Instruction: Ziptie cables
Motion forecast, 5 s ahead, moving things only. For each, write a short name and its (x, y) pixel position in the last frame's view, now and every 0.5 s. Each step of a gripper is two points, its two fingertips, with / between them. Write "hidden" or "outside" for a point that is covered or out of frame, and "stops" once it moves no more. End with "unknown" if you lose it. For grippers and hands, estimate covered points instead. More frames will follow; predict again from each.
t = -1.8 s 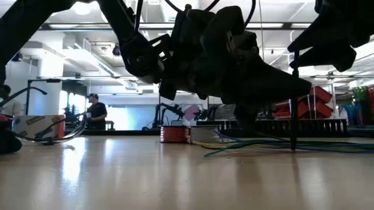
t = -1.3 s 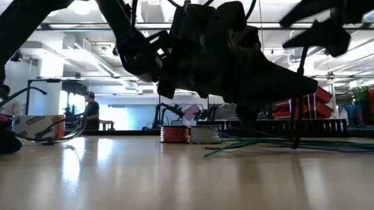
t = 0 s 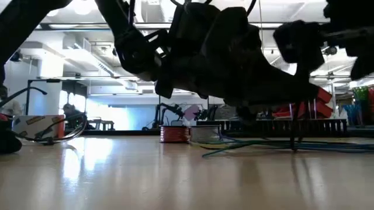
black zip tie: (300, 107) (299, 107) (299, 108) (299, 109) (299, 110) (299, 112) (299, 113) (298, 113) (297, 114) (283, 115) (261, 117)
left gripper: (318, 90)/(315, 93) (318, 94)/(315, 96) (318, 96)/(314, 99) (318, 97)/(314, 100) (315, 89)/(308, 94) (307, 69)/(293, 79) (306, 68)/(287, 77) (302, 82)/(289, 87) (293, 90)/(288, 92) (266, 96)/(262, 98) (227, 104)/(223, 106)
right gripper: (352, 79)/(299, 77) (334, 82)/(299, 82) (316, 86)/(299, 86) (305, 89)/(298, 88) (303, 93)/(298, 92) (303, 99)/(297, 97) (297, 103)/(291, 102) (292, 104)/(286, 103) (289, 105)/(283, 103) (288, 107)/(283, 105) (290, 110)/(285, 108)

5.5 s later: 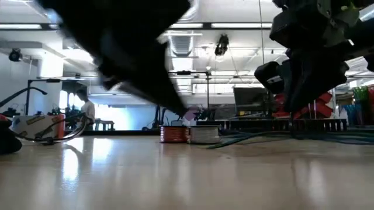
black zip tie: (240, 120) (219, 139) (224, 129) (248, 103) (250, 102) (239, 116) (227, 129) (209, 125) (233, 138) (227, 135) (212, 125)
bundle of multicolored cables: (304, 136) (306, 140) (307, 143) (307, 143) (306, 144) (304, 144) (303, 145) (301, 144) (305, 143) stops
left gripper: (187, 112)/(183, 115) (112, 138)/(109, 142) (122, 109)/(117, 113) (221, 71)/(209, 79) (274, 76)/(256, 86) (281, 99)/(262, 106) (288, 121)/(268, 126) (275, 133)/(266, 135) (268, 140)/(264, 141) (270, 141)/(266, 142) (274, 141)/(270, 142)
right gripper: (292, 113)/(286, 111) (303, 134)/(297, 132) (300, 137)/(292, 135) (297, 134)/(286, 130) (298, 136)/(287, 132) (298, 140)/(289, 137) (297, 144)/(290, 141) (293, 144)/(287, 142) (305, 136)/(295, 132) (306, 137)/(295, 134) (302, 141)/(294, 138)

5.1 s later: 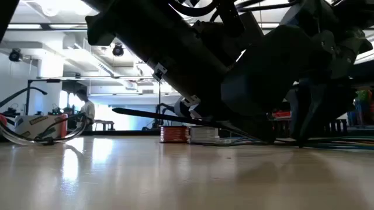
black zip tie: (209, 124) (209, 117) (207, 120) (203, 148) (202, 144) stops
white wire spool: (205, 134) (205, 134) (205, 134) (205, 134) (205, 135) (209, 127) stops
left gripper: (275, 141)/(271, 142) (252, 128)/(247, 130) (240, 109)/(234, 111) (279, 82)/(265, 86) (295, 131)/(275, 132) (289, 144)/(275, 143) (280, 146)/(275, 145) (280, 146)/(274, 145) (278, 146)/(274, 144) (275, 146)/(280, 143) (277, 145)/(278, 143)
right gripper: (301, 142)/(293, 139) (296, 144)/(289, 141) (293, 145)/(286, 142) stops

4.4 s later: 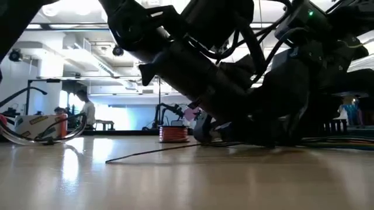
black zip tie: (202, 144) (202, 141) (207, 143) (207, 151) (207, 149) (215, 148) (217, 133) (217, 110) (217, 104) (249, 110) (278, 103)
bundle of multicolored cables: (301, 142) (301, 142) (302, 142) (302, 142) (302, 142) (306, 142) (306, 142) (304, 143) (305, 143) (309, 143) (307, 100)
left gripper: (275, 146)/(280, 143) (277, 145)/(279, 143) (276, 146)/(272, 145) (285, 148)/(279, 145) (279, 147)/(275, 145) (277, 149)/(272, 147) (253, 134)/(248, 134) (211, 104)/(204, 109) (206, 43)/(196, 60) outside outside
right gripper: (291, 145)/(285, 142) (291, 145)/(285, 142) (293, 145)/(287, 142) (293, 145)/(287, 142) (293, 145)/(287, 142) (303, 143)/(296, 141) (313, 120)/(307, 118) (321, 90)/(318, 88) outside outside outside

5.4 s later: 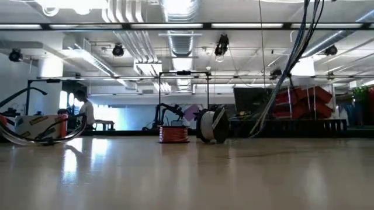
black zip tie: (290, 88) (345, 80) (353, 100) (355, 120) (352, 132) (352, 133) stops
bundle of multicolored cables: (301, 44) (333, 38) (357, 60) (372, 73) (372, 76) (372, 76) (372, 76) (372, 76) (372, 76) (372, 79) (369, 81)
red wire spool: (174, 134) (174, 134) (174, 134) (174, 134) (174, 134) (174, 134) (174, 134) (174, 134) (174, 134) (165, 135) (149, 137)
white wire spool: (213, 125) (213, 125) (213, 125) (213, 125) (213, 125) (213, 125) (213, 125) (212, 125) (210, 125) (206, 125) (240, 124)
black slotted cable duct: (272, 128) (272, 128) (272, 128) (272, 128) (272, 128) (272, 128) (272, 128) (266, 129) (258, 129) (247, 129) (243, 125)
left gripper: outside (199, 24)/(189, 27) (216, 65)/(208, 67) (228, 103)/(222, 103) (220, 114)/(213, 115) (219, 117)/(211, 117) (232, 114)/(223, 113) (232, 117)/(225, 116) (218, 127)/(213, 126) (194, 136)/(191, 133) (183, 130)/(181, 127)
right gripper: outside outside outside outside outside (297, 3)/(293, 2) (297, 3)/(293, 2) (297, 4)/(293, 2) (298, 4)/(294, 2) (294, 15)/(290, 13) (296, 33)/(292, 30)

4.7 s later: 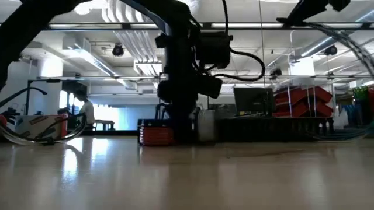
black zip tie: (349, 134) (351, 136) (353, 139) hidden hidden hidden (357, 143) (358, 143) (358, 143) (355, 142) (350, 140)
bundle of multicolored cables: (369, 80) (369, 81) (368, 81) (361, 80) (327, 89) (292, 97) (278, 103) (278, 103) (278, 104) (265, 109) (240, 118)
red wire spool: (157, 136) (143, 139) (133, 141) stops
white wire spool: (206, 125) (262, 124) (316, 123) (352, 122) (351, 122) (350, 122) (333, 124) (316, 124) (298, 124) (289, 124) (287, 124)
black slotted cable duct: (236, 130) (248, 121) (254, 116) (242, 128) (241, 129) (240, 131) (238, 131) (238, 131) (237, 131) (225, 131) (202, 132)
left gripper: (183, 138)/(181, 134) (183, 125)/(181, 122) (181, 118)/(178, 116) (171, 127)/(168, 125) (175, 97)/(173, 99) (180, 66)/(177, 72) (176, 79)/(166, 86) (175, 84)/(169, 88) (174, 88)/(172, 91) (157, 96)/(154, 98) (123, 109)/(119, 110)
right gripper: (292, 25)/(287, 22) (299, 39)/(295, 36) (308, 52)/(304, 48) (311, 59)/(306, 55) (254, 65)/(249, 62) (197, 72)/(193, 68) (165, 91)/(161, 87) (170, 93)/(166, 89) (173, 95)/(169, 91) (196, 101)/(192, 97) (240, 111)/(235, 108)

